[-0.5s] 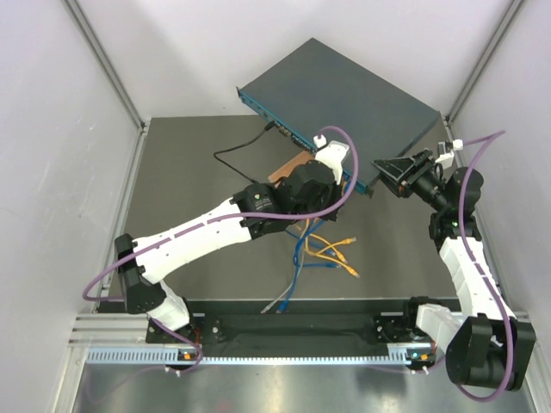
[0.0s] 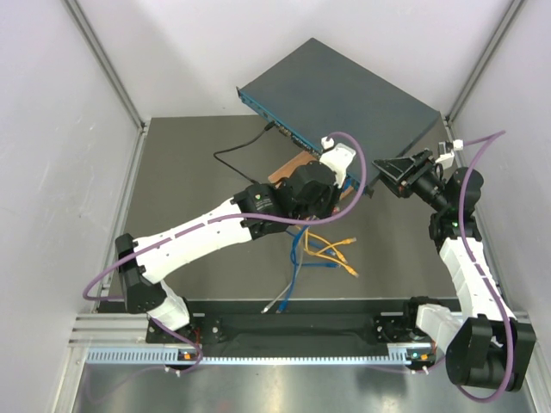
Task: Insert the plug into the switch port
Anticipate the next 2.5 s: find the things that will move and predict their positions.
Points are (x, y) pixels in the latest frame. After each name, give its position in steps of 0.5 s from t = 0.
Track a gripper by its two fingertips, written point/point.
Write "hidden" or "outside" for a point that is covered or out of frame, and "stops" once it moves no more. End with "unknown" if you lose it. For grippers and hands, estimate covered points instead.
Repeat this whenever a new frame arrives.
robot's left gripper: (336, 197)/(336, 197) (335, 193)/(335, 193) (337, 193)/(337, 193) (286, 159)/(305, 168) (191, 150)/(213, 144) (150, 191)/(174, 181)
robot's right gripper: (374, 163)/(375, 170) (374, 163)/(376, 170) (374, 162)/(376, 169) (386, 161)/(391, 171) (421, 157)/(434, 164) (424, 202)/(447, 204)

